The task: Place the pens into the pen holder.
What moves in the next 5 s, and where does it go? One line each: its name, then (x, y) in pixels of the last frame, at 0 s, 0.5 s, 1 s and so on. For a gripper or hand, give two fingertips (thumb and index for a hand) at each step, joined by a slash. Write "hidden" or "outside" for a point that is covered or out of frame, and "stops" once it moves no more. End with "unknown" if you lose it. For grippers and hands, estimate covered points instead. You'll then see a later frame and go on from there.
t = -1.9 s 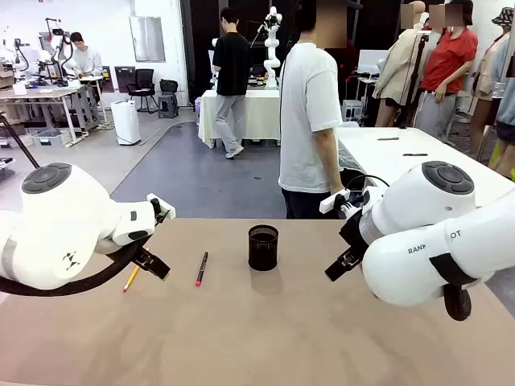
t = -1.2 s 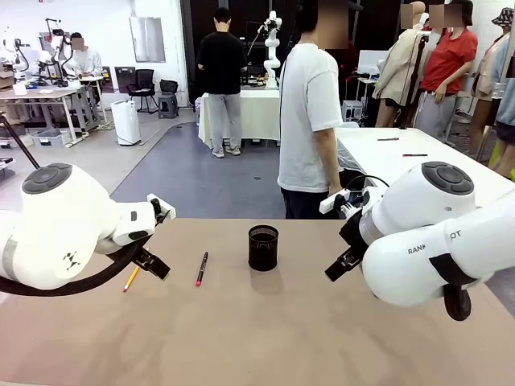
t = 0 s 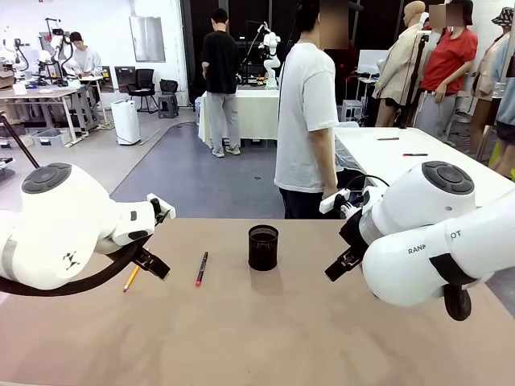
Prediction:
robot's left gripper: (164, 277)/(139, 260) (172, 288)/(150, 269) (147, 257)/(138, 237) (128, 235)/(129, 211) (125, 235)/(130, 211) (125, 231)/(130, 207) (110, 192)/(120, 171) (94, 177)/(108, 158) (100, 170)/(112, 151) stops
robot's right gripper: (357, 256)/(332, 274) (340, 264)/(316, 283) (339, 243)/(324, 261) (368, 205)/(369, 224) (388, 188)/(395, 205) (384, 191)/(392, 208) (404, 148)/(418, 162) (425, 119)/(437, 130) (434, 121)/(445, 131) stops

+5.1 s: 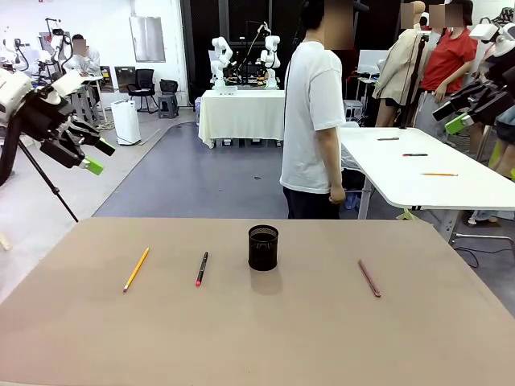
black marker with red end: (415, 155) (415, 155) (415, 155) (415, 155) (415, 155) (415, 155) (415, 155) (415, 155) (415, 155) (425, 155) (396, 138)
brown pen: (388, 139) (388, 139) (388, 139) (388, 139) (388, 136) (390, 121) (362, 127) (365, 134) (376, 142) (381, 146) (385, 144)
hand on the left: (345, 198)/(341, 203) (345, 199)/(341, 203) (343, 199)/(339, 204) (337, 199)/(333, 205) (334, 196)/(329, 202) (346, 182)/(342, 188) (365, 127)/(365, 133) (368, 132)/(368, 138) (379, 141)/(377, 147) (384, 146)/(381, 154) (392, 142)/(389, 150)
hand on the right: outside outside (348, 134)/(351, 133) (380, 121)/(387, 122) (385, 135)/(392, 135) (389, 121)/(394, 121) (358, 124)/(361, 127) (356, 125)/(360, 129) (396, 152)/(402, 154) (416, 154)/(421, 156) (389, 141)/(394, 143)
robot's left gripper: (101, 171)/(113, 152) (101, 171)/(113, 152) (115, 187)/(114, 172) (141, 215)/(130, 203) (140, 213)/(129, 200) (143, 224)/(127, 211) (143, 224)/(127, 211) (144, 226)/(127, 214) (169, 237)/(146, 229) (208, 241)/(177, 238) (215, 249)/(184, 244)

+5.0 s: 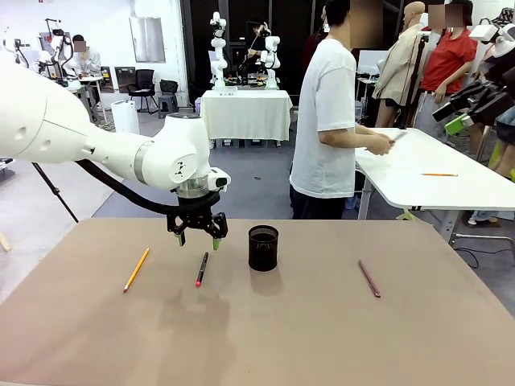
black marker with red end: (202, 269) (202, 269) (202, 269) (202, 269) (203, 268) (203, 262) (203, 237) (220, 206) (237, 181) (230, 178) (205, 166)
black marker with red end: (396, 138) hidden hidden hidden (357, 120) (357, 121) (357, 121) (351, 126) (315, 149) (274, 166) (253, 201)
brown pen: (385, 144) hidden hidden hidden (352, 121) (351, 123) (350, 124) (346, 130) (322, 152) (322, 161) (335, 166)
yellow pencil: (439, 175) (439, 175) (439, 175) (439, 175) (366, 132) (350, 125) (349, 126) (344, 132) (321, 152) (321, 160) (336, 164)
hand on the left: (392, 142)/(389, 150) (405, 153)/(406, 158) (418, 164)/(422, 167) (430, 175)/(438, 175) (368, 133)/(370, 139) (355, 127)/(354, 135) (355, 128)/(354, 135) (350, 131)/(348, 137) (315, 149)/(313, 156) (270, 157)/(270, 163) (248, 184)/(248, 189)
hand on the right: (389, 141)/(394, 143) outside outside outside (355, 120)/(358, 122) (353, 122)/(357, 125) (352, 123)/(356, 127) (346, 129)/(348, 134) (321, 150)/(319, 159) (319, 157)/(316, 167) (335, 163)/(329, 171)
robot's left gripper: (215, 249)/(184, 244) (215, 253)/(184, 250) (221, 259)/(190, 258) (218, 261)/(193, 262) (211, 263)/(201, 264) (206, 262)/(202, 262) (207, 231)/(203, 230) (233, 198)/(231, 198) (240, 172)/(240, 171) (240, 173)/(240, 172) (209, 152)/(209, 151)

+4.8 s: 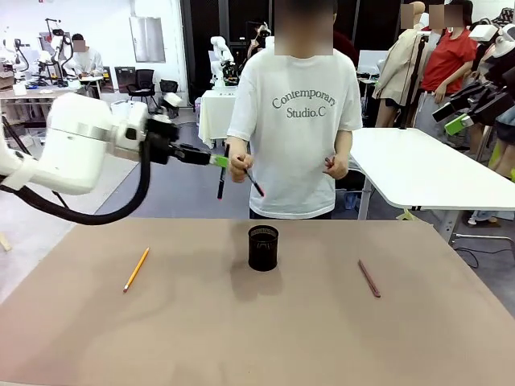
black marker with red end: (224, 172) (177, 156) (159, 153) stops
black marker with red end: (253, 181) (253, 230) (255, 239) (260, 240) stops
brown pen: (331, 164) (342, 169) (323, 170) (282, 174) (258, 202) (259, 243) stops
yellow pencil: (331, 162) (344, 167) (327, 167) (327, 171) (331, 171) (324, 167) (296, 177) (273, 209) (259, 230) (259, 235) (258, 240)
hand on the left: (245, 164)/(248, 170) (254, 215)/(249, 219) (268, 174)/(257, 181) (258, 168)/(252, 175) (254, 189)/(252, 196) (276, 197)/(273, 205) (293, 163)/(291, 172) (270, 194)/(266, 201) (257, 213)/(252, 218) (259, 213)/(255, 219) (261, 213)/(258, 220)
hand on the right: (329, 162)/(325, 170) (343, 164)/(336, 171) (324, 163)/(318, 171) (325, 167)/(321, 176) (328, 168)/(327, 176) (320, 165)/(319, 172) (309, 166)/(307, 173) (323, 173)/(325, 182) (335, 183)/(338, 193) (341, 199)/(344, 207) (348, 215)/(350, 221)
robot's left gripper: (227, 163)/(227, 162) (178, 146)/(178, 145) (160, 143)/(161, 142) stops

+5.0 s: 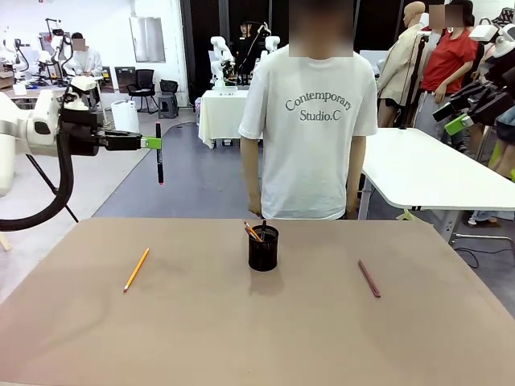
black marker with red end: (160, 154) (173, 157) (207, 169) (253, 188) (258, 189) (260, 197) (264, 207) (265, 210) (266, 220) (263, 244) (262, 250)
robot's left gripper: (161, 144)/(161, 143) (162, 144)/(163, 143) (222, 163)/(222, 161) (255, 182)/(255, 179) (260, 183)/(260, 181) (262, 190)/(262, 187) (267, 201)/(267, 199) (267, 202)/(267, 200) (268, 207)/(268, 204) (266, 212)/(268, 200) (261, 214)/(266, 195)

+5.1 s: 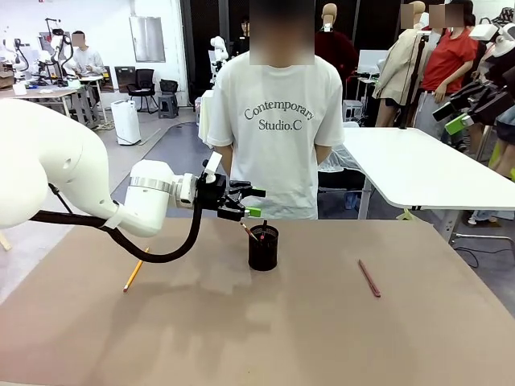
robot's left gripper: (261, 214)/(265, 195) (261, 214)/(265, 195) (247, 215)/(248, 198) (206, 215)/(201, 198) (168, 224)/(156, 206) (170, 225)/(156, 209) (163, 228)/(142, 215) (159, 234)/(131, 230) (154, 247)/(125, 242) (150, 255)/(122, 248) (150, 256)/(123, 249)

